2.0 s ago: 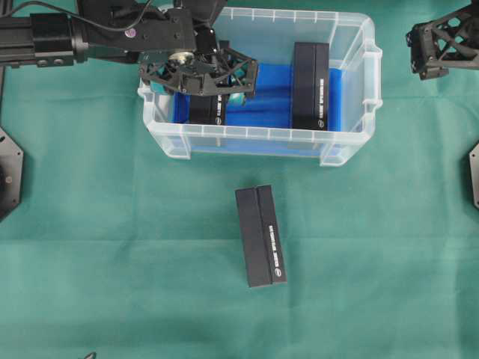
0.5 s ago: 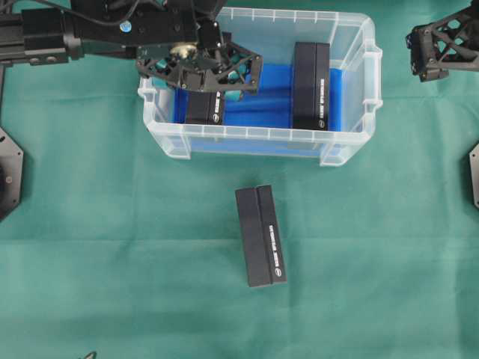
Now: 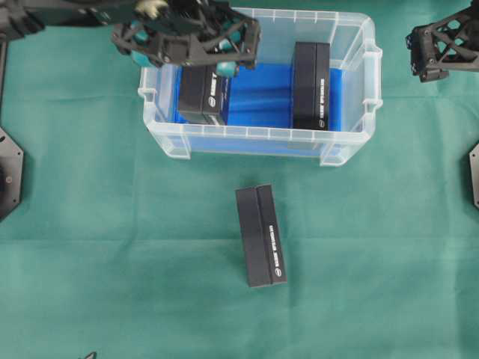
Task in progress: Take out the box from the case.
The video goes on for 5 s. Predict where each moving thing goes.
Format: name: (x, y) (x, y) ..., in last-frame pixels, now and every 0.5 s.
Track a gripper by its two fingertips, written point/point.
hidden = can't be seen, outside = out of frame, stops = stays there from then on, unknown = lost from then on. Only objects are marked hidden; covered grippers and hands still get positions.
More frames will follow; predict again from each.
black box: (205, 76) (193, 76) (193, 76) (193, 75) (193, 75) (192, 90) (185, 147) (176, 206) (169, 227) (166, 233) (168, 234)
left gripper: (183, 55)/(228, 59) (168, 43)/(222, 49) (168, 43)/(222, 49) (168, 43)/(222, 49) (168, 43)/(222, 49) (168, 62)/(221, 68) (160, 131)/(212, 137) (151, 203)/(203, 209) (146, 229)/(195, 234) (145, 239)/(189, 243) (147, 239)/(189, 244)
right gripper: (414, 53)/(466, 46) (413, 56)/(465, 49) (412, 60)/(464, 53) (415, 61)/(466, 54) (415, 61)/(467, 54) (417, 61)/(469, 54) (418, 61)/(469, 55) (423, 63)/(475, 56) (424, 69)/(476, 62) (424, 75)/(475, 67) (424, 76)/(476, 69)

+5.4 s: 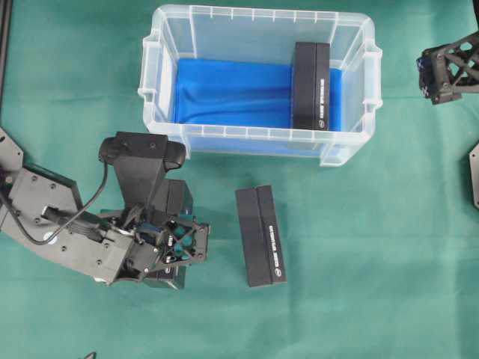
black box: (169, 234) (173, 241) (175, 245) stops
left gripper: (149, 239)/(189, 244) (149, 243)/(197, 248) (146, 245)/(204, 251) (141, 242)/(203, 248) (135, 235)/(197, 241) (129, 227)/(192, 233) (77, 235)/(138, 240) (45, 237)/(105, 241) (39, 181)/(97, 186) (37, 111)/(93, 117) (36, 80)/(91, 86)

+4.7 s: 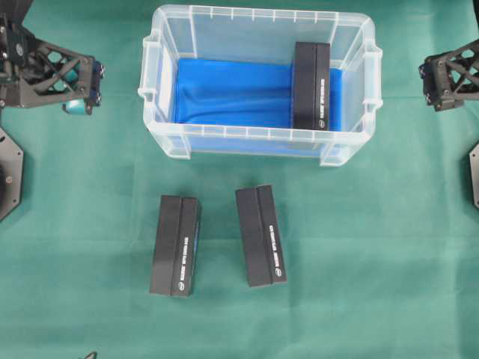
left gripper: (36, 81)/(91, 87) (36, 79)/(91, 85) (37, 79)/(92, 85) (38, 80)/(93, 86) (40, 82)/(95, 88) (35, 82)/(91, 88) (31, 83)/(86, 89) (28, 83)/(84, 90) (28, 83)/(84, 90) (28, 86)/(84, 93) (30, 88)/(85, 95)
right gripper: (426, 84)/(478, 77) (426, 82)/(478, 76) (383, 81)/(436, 76) (329, 78)/(384, 73) (288, 75)/(344, 70) (285, 74)/(341, 70) (283, 74)/(339, 69) (281, 73)/(338, 69) (280, 78)/(337, 73) (279, 79)/(336, 75) (278, 81)/(335, 78)

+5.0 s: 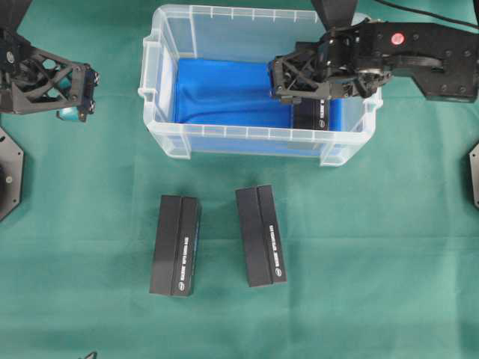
black box: (311, 86) (311, 86) (311, 86) (311, 86) (314, 83) (321, 77) (329, 70) (331, 60) (332, 49) stops
right gripper: (278, 81)/(335, 78) (280, 87)/(335, 84) (284, 87)/(333, 84) (287, 87)/(332, 85) (292, 82)/(336, 80) (299, 69)/(345, 69) (305, 56)/(355, 57) (305, 43)/(358, 44) (304, 29)/(360, 29) stops

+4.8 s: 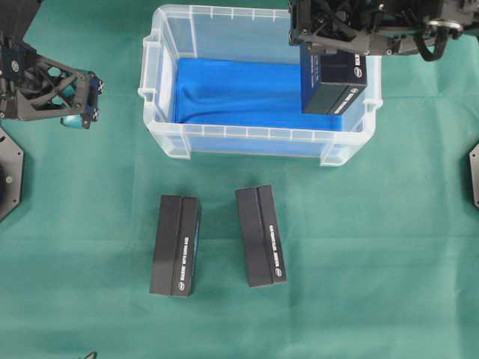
black box: (333, 47) (333, 47) (333, 48) (332, 62) (330, 93) (328, 166) (337, 201) (378, 213) (392, 220) (375, 228) (352, 237)
left gripper: (34, 95)/(89, 102) (34, 95)/(89, 102) (32, 95)/(87, 102) (30, 95)/(86, 102) (29, 96)/(84, 103) (23, 97)/(79, 104) stops
right gripper: (305, 27)/(362, 27) (305, 27)/(362, 27) (305, 27)/(362, 27) (303, 47)/(361, 46) (301, 91)/(359, 88) (299, 181)/(358, 176) (308, 224)/(366, 219) (348, 235)/(406, 232) (363, 239)/(422, 237) (350, 245)/(403, 242) (331, 251)/(378, 247)

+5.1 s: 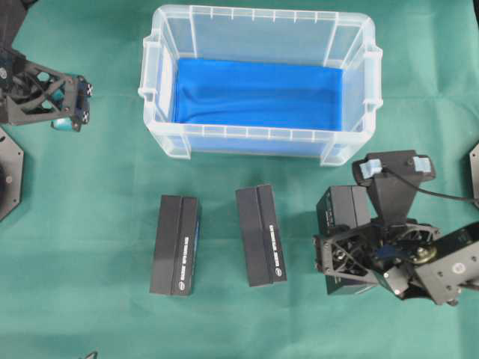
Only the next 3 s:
right gripper: (327, 253)/(372, 248) (330, 246)/(375, 241) (330, 246)/(375, 241) (329, 247)/(374, 242) (325, 245)/(378, 241) (333, 238)/(391, 235) (342, 232)/(402, 228)

